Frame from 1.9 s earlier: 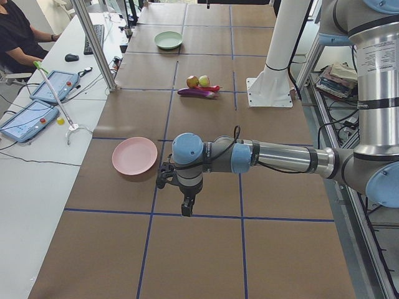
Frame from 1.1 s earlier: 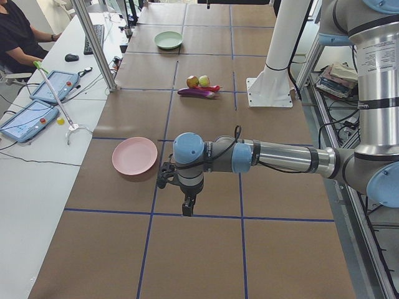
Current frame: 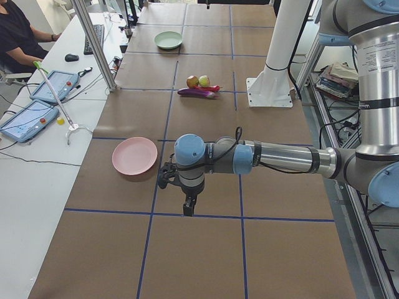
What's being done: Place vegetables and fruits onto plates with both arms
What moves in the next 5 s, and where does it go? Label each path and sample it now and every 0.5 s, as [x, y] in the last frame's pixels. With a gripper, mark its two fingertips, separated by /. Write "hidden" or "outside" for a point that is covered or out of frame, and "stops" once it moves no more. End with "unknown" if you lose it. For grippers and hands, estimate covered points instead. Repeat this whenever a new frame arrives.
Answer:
yellow-green peach: [204, 81] [204, 81] [204, 81] [204, 81] [204, 81] [204, 81] [204, 81] [204, 81] [202, 71] [198, 58] [193, 46]
robot's left gripper: [191, 212]/[197, 191] [193, 204]/[199, 183] [195, 203]/[200, 181] [194, 203]/[200, 181] [193, 202]/[198, 180] [193, 203]/[198, 181] [194, 204]/[198, 182] [194, 204]/[199, 182] [194, 204]/[198, 182] [189, 190]/[192, 169] [182, 151]/[183, 135]
robot's right gripper: [208, 11]/[207, 6] [207, 16]/[204, 13] [196, 34]/[193, 32] [193, 61]/[191, 57] [195, 74]/[194, 68] [197, 77]/[197, 70] [199, 79]/[200, 72] [203, 83]/[203, 75] [203, 87]/[204, 78] [201, 70]/[202, 62] [193, 49]/[193, 42]

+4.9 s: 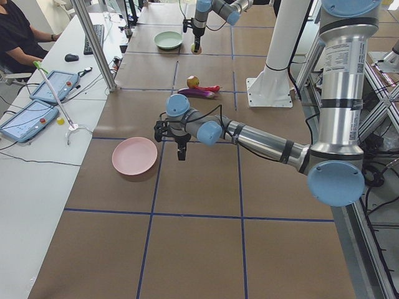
yellow-green peach: [196, 49] [182, 39] [171, 32] [171, 33] stops
purple eggplant: [197, 93] [197, 93] [197, 93] [197, 93] [197, 93] [196, 92] [181, 99] [157, 113] [145, 129] [136, 144] [132, 151]
robot's left gripper: [183, 160]/[185, 143] [183, 122]/[183, 109] [194, 104]/[194, 92] [202, 101]/[205, 90] [204, 99]/[209, 91] [205, 99]/[208, 93] [195, 95]/[196, 91] [169, 111]/[168, 107] [158, 133]/[157, 129] [152, 142]/[150, 138] [147, 152]/[146, 148]
robot's right gripper: [195, 54]/[195, 47] [180, 38]/[180, 31] [170, 36]/[170, 29] [169, 36]/[169, 27] [171, 35]/[170, 27] [173, 37]/[172, 30] [181, 52]/[182, 46] [187, 67]/[189, 62] [187, 82]/[193, 76] [190, 85]/[196, 77] [192, 87]/[198, 79]

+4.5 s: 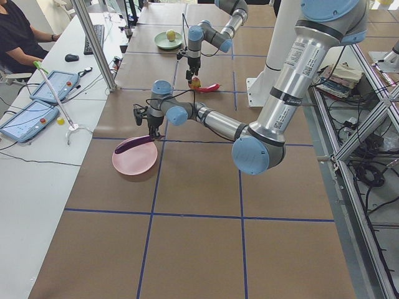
red-yellow pomegranate: [195, 83] [195, 82] [193, 77] [183, 59] [172, 41] [167, 36] [164, 38] stops
purple eggplant: [136, 144] [132, 150] [129, 155] stops
red chili pepper: [207, 88] [207, 88] [207, 88] hidden hidden hidden hidden [207, 88] [207, 88] [205, 89] [182, 99]
robot's left gripper: [152, 141]/[151, 138] [148, 151]/[146, 147] [143, 153]/[141, 145] [145, 136]/[142, 122] [170, 108]/[166, 94] [186, 93]/[183, 81] [197, 89]/[194, 78] [207, 91]/[204, 82] [210, 92]/[207, 85] [209, 91]/[208, 88] [186, 82]/[185, 79]
robot's right gripper: [190, 85]/[196, 77] [192, 87]/[198, 79] [193, 87]/[198, 81] [183, 71]/[188, 66] [171, 45]/[174, 39] [165, 33]/[167, 26] [163, 36]/[165, 29] [164, 37]/[166, 30] [174, 33]/[175, 28] [177, 31]/[178, 25] [179, 29]/[180, 24]

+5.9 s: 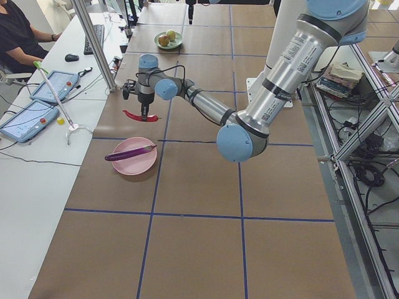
red chili pepper: [141, 117] [137, 135] [134, 152] [132, 163] stops
robot's left gripper: [145, 121]/[145, 117] [136, 150]/[137, 147] [134, 163]/[136, 156] [130, 166]/[135, 152] [117, 177]/[127, 160] [129, 184]/[137, 164] [151, 186]/[156, 165] [156, 184]/[162, 164] [159, 184]/[165, 164] [164, 185]/[170, 165] [164, 188]/[170, 168]
robot's right gripper: [191, 26]/[191, 21] [191, 26]/[192, 21] [191, 25]/[192, 21] [192, 22]/[192, 18] [196, 10]/[195, 5] [200, 3]/outside [203, 2]/outside [204, 2]/outside stops

